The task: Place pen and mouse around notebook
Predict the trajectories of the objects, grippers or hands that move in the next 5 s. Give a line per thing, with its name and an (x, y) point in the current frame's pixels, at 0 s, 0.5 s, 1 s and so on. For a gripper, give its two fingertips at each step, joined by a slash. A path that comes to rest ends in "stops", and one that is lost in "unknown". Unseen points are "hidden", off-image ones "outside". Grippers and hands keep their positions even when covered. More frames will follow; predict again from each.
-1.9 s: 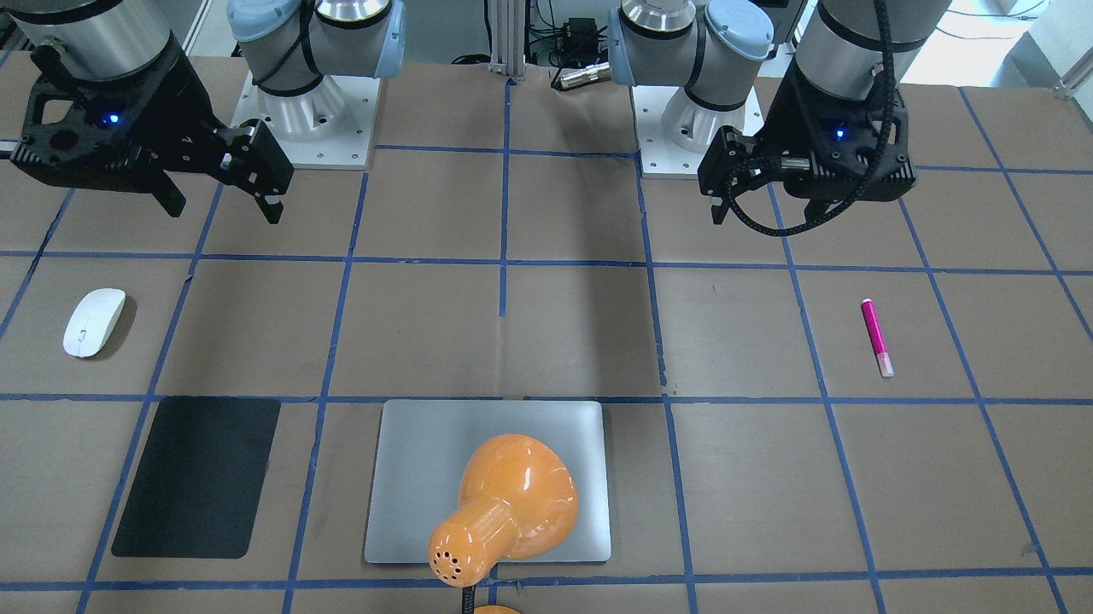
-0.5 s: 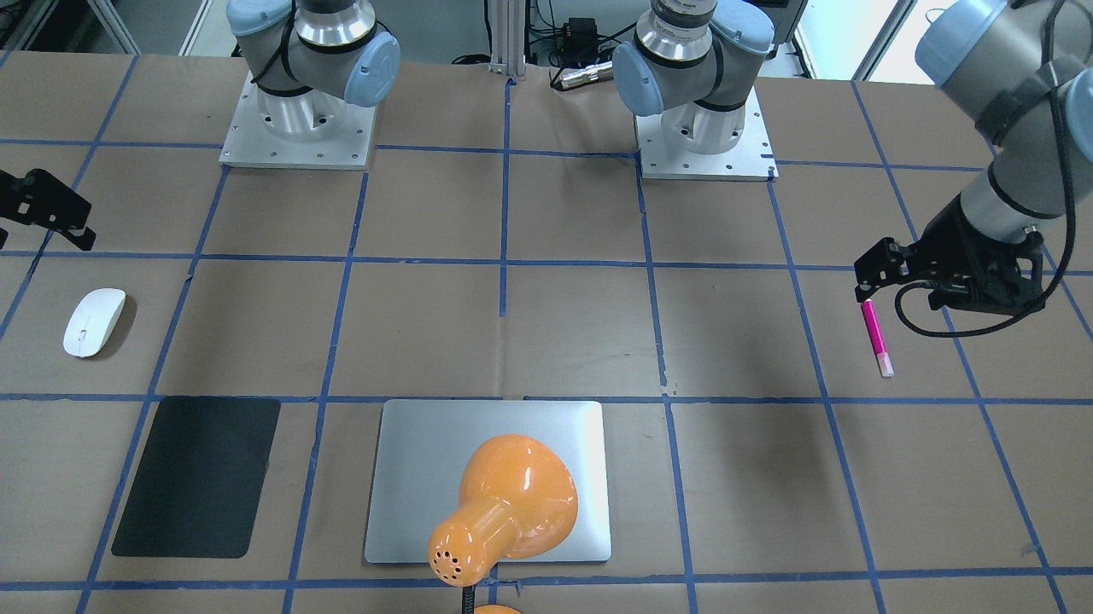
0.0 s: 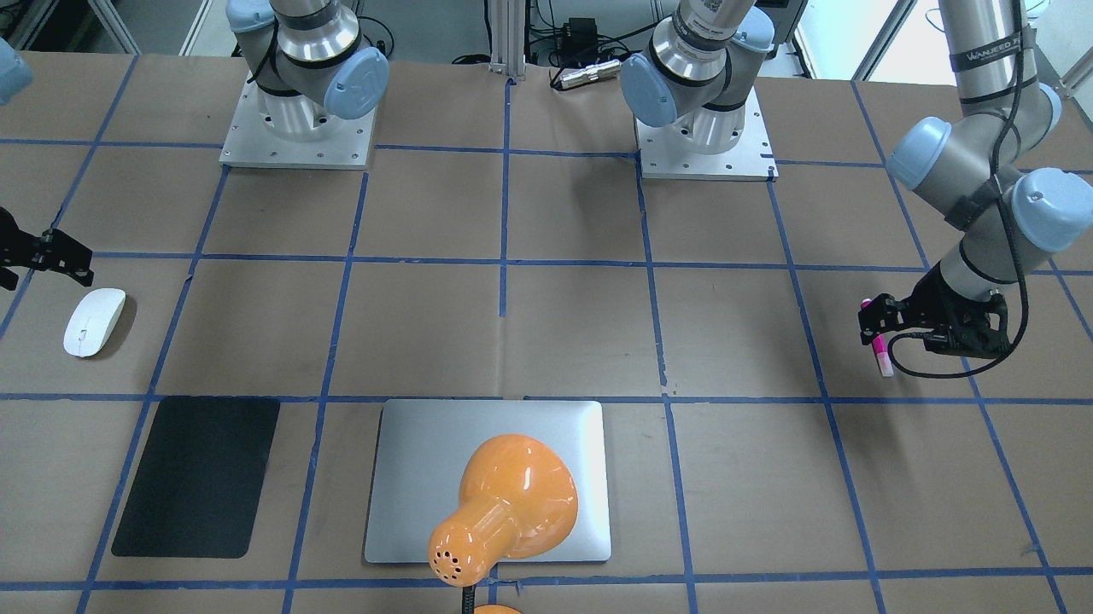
white computer mouse: (94, 322) (94, 322) (94, 322) (94, 323) (94, 324) (102, 344) (124, 397) (146, 450) (176, 470) (205, 486) (205, 486)
pink pen: (876, 338) (876, 338) (876, 338) (853, 331) (813, 318) (746, 310) (638, 308) (529, 307) (510, 320) (497, 333) (496, 330)
robot's left gripper: (923, 346)/(865, 341) (921, 349)/(870, 350) (888, 350)/(870, 350) (887, 347)/(877, 347) (859, 334)/(849, 336) (748, 317)/(739, 322) (612, 296)/(605, 304) (540, 308)/(537, 318) (520, 332)/(518, 342) (511, 332)/(509, 342) (507, 321)/(505, 332)
robot's right gripper: (87, 282)/(18, 284) (103, 318)/(38, 322) (115, 332)/(52, 335) (122, 327)/(61, 330) (126, 322)/(69, 325) (117, 324)/(77, 326) (118, 362)/(73, 364) (173, 447)/(126, 447) (220, 484)/(175, 482) (232, 481)/(181, 479) (241, 466)/(169, 466)

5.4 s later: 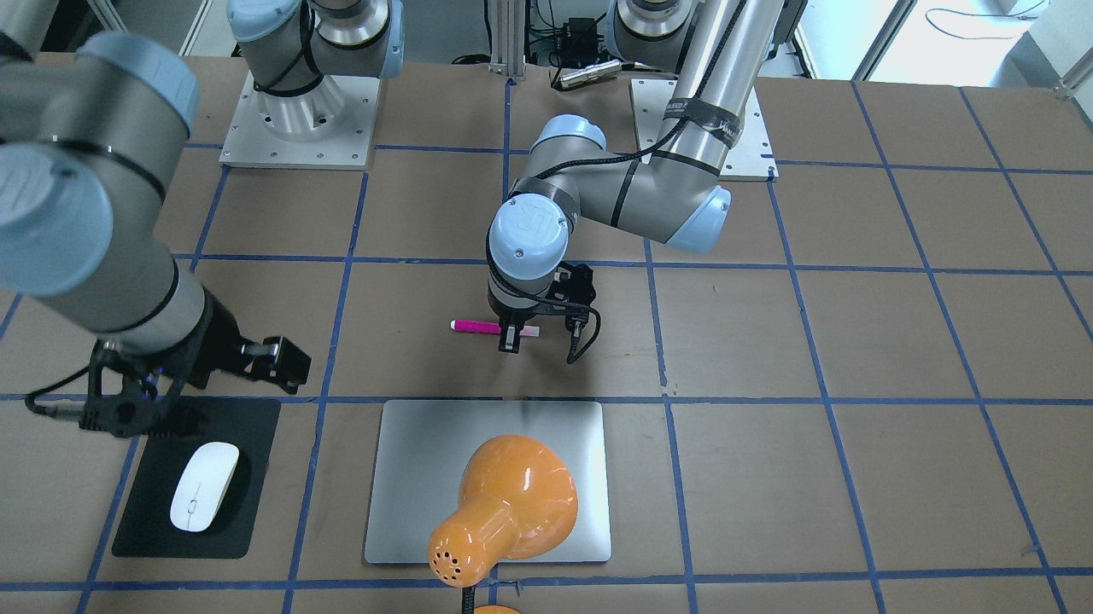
robot's left gripper: (512, 314)/(509, 335) (554, 279)/(530, 333) (695, 231)/(647, 272) (788, 181)/(718, 196) (812, 183)/(732, 179) (839, 250)/(751, 243) (822, 268)/(733, 261) (816, 264)/(730, 265) (801, 240)/(717, 241) (791, 231)/(709, 232) (790, 232)/(708, 232)
robot's right gripper: (290, 387)/(209, 382) (307, 254)/(216, 249) (307, 256)/(211, 253) (308, 256)/(211, 253) (307, 257)/(211, 253) (310, 252)/(213, 249) (306, 248)/(209, 245) (315, 244)/(219, 245) stops

